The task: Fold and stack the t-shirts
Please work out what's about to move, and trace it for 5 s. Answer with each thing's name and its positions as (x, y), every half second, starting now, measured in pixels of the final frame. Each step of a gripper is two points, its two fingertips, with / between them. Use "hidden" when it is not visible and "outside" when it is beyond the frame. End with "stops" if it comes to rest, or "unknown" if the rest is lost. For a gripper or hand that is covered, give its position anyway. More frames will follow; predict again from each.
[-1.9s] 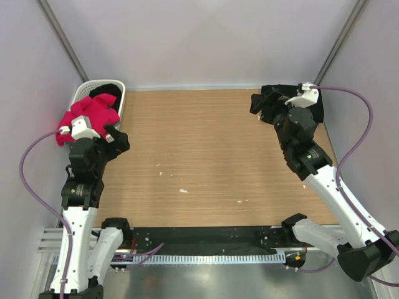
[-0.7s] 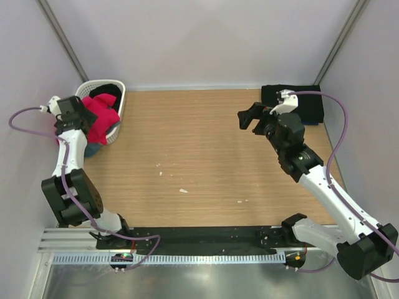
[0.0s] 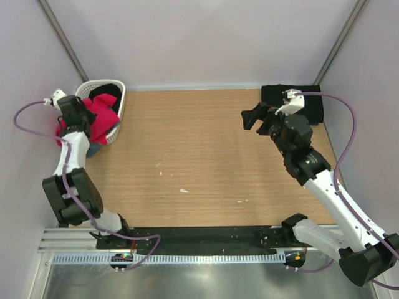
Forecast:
red t-shirt: (89, 120) (107, 102) (162, 119) (183, 149) (199, 174) (199, 174) (199, 174) (199, 174) (199, 174) (194, 163) (186, 127)
robot's left gripper: (90, 114)/(90, 114) (107, 74)/(107, 74) (204, 124)/(204, 124) (209, 170)/(219, 171) (153, 172)/(173, 164) (156, 178)/(175, 170) (155, 175)/(173, 166) (168, 160)/(186, 153) (178, 161)/(178, 161) (172, 147)/(172, 147) (136, 112)/(136, 112)
robot's right gripper: (243, 112)/(265, 114) (257, 114)/(280, 116) (283, 118)/(306, 130) (256, 139)/(279, 144) (219, 164)/(239, 163) (201, 158)/(220, 155) (205, 148)/(205, 148) (210, 148)/(223, 147) (203, 159)/(213, 159) (210, 147)/(210, 147) (239, 103)/(239, 103)

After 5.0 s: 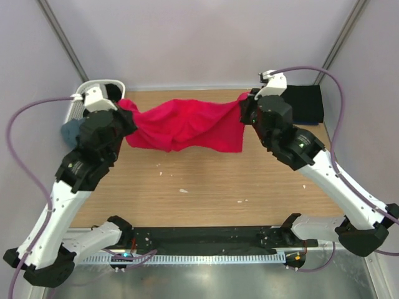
red t-shirt: (186, 125) (192, 157) (210, 122) (210, 171) (210, 173) (210, 173) (210, 173) (210, 173) (210, 173) (210, 173) (207, 178)
robot's left gripper: (131, 111)/(131, 111) (134, 122)/(134, 122) (153, 90)/(153, 90) (147, 190)/(161, 185) (135, 167)/(157, 158) (164, 160)/(177, 160) (170, 162)/(170, 162) (151, 161)/(157, 159) (164, 162)/(179, 161) (171, 164)/(171, 164) (136, 180)/(136, 180)
robot's right gripper: (242, 102)/(242, 102) (275, 118)/(275, 118) (287, 98)/(287, 98) (257, 173)/(269, 173) (223, 151)/(245, 151) (227, 139)/(245, 142) (241, 149)/(256, 152) stops

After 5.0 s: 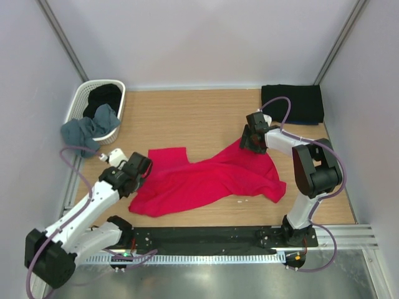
red t-shirt: (206, 178) (206, 181) (216, 184) (216, 184) (216, 184) (216, 183) (216, 182) (216, 182) (212, 174) (192, 126) (204, 150)
robot's left gripper: (134, 183)/(134, 183) (137, 181)/(138, 180) (137, 154)/(158, 148) (151, 160)/(166, 157) (155, 156)/(164, 153) (163, 149)/(163, 149) (164, 149)/(164, 149) (164, 149)/(164, 149) (164, 145)/(164, 145) (134, 84)/(135, 84) (119, 107)/(119, 107)
robot's right gripper: (243, 148)/(256, 152) (247, 152)/(260, 156) (260, 160)/(273, 165) (257, 144)/(271, 149) (257, 145)/(271, 150) (257, 147)/(270, 153) (256, 134)/(268, 139) (258, 140)/(267, 144) (264, 138)/(264, 138) (282, 91)/(282, 91) (296, 93)/(296, 93)

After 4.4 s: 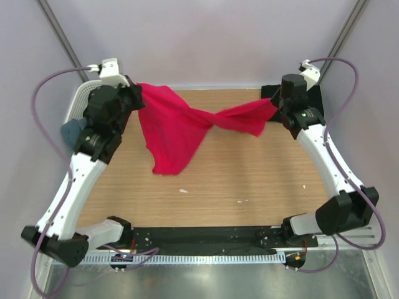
red t-shirt: (190, 123) (203, 147) (215, 171) (204, 145) (210, 127) (205, 147) (203, 153) (202, 155) (201, 156) (203, 157) (209, 162)
robot's left gripper: (140, 86)/(140, 86) (118, 101)/(118, 101) (150, 149)/(150, 149) (134, 111)/(135, 111) (159, 139)/(159, 139) (188, 205)/(189, 205) (175, 158)/(197, 154) (159, 152)/(176, 146) (166, 161)/(174, 158) (187, 154)/(187, 154) (212, 205)/(213, 206)
robot's right gripper: (280, 94)/(280, 94) (296, 91)/(296, 91) (276, 114)/(276, 114) (265, 91)/(265, 91) (279, 96)/(279, 96) (275, 116)/(275, 116) (276, 116)/(276, 116) (273, 113)/(273, 113) stops

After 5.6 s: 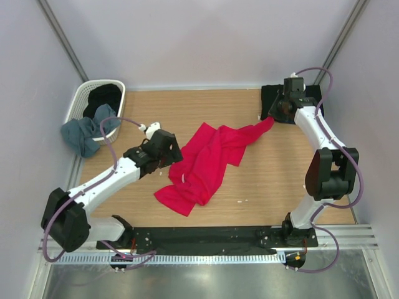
red t-shirt: (208, 164) (208, 164) (208, 164) (199, 159) (192, 152) (188, 143) (207, 164) (206, 167) stops
robot's left gripper: (162, 162)/(180, 156) (172, 157)/(182, 153) (182, 153)/(187, 153) (164, 136)/(164, 136) (133, 121)/(133, 121) (135, 114)/(135, 114) (180, 185)/(180, 185) (154, 184)/(174, 178) (156, 167)/(165, 161) (152, 175)/(160, 169) (154, 166)/(161, 161)
robot's right gripper: (271, 115)/(271, 115) (269, 116)/(269, 116) (269, 118)/(269, 118) (270, 119)/(270, 119) (272, 99)/(272, 99) (290, 109)/(290, 109) (271, 174)/(285, 182) (264, 154)/(278, 162) (256, 154)/(270, 162) stops

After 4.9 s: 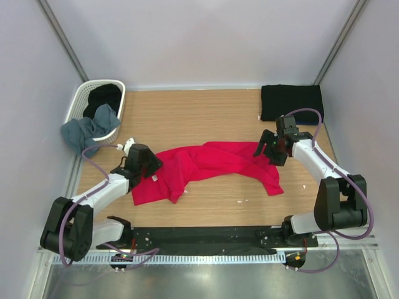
robot's left gripper: (154, 168)/(161, 162) (155, 165)/(161, 159) (156, 171)/(163, 166) (160, 167)/(160, 167) (146, 153)/(146, 153) (129, 167)/(129, 167) (122, 175)/(122, 175) (125, 174)/(125, 174) (130, 170)/(130, 170) (129, 169)/(129, 169) (130, 163)/(130, 163)
robot's right gripper: (254, 156)/(268, 163) (254, 156)/(268, 163) (254, 156)/(268, 163) (260, 156)/(275, 163) (260, 153)/(273, 159) (247, 175)/(259, 178) (250, 181)/(262, 185) (258, 192)/(272, 199) (259, 204)/(271, 212) (260, 205)/(271, 214) (249, 195)/(260, 202)

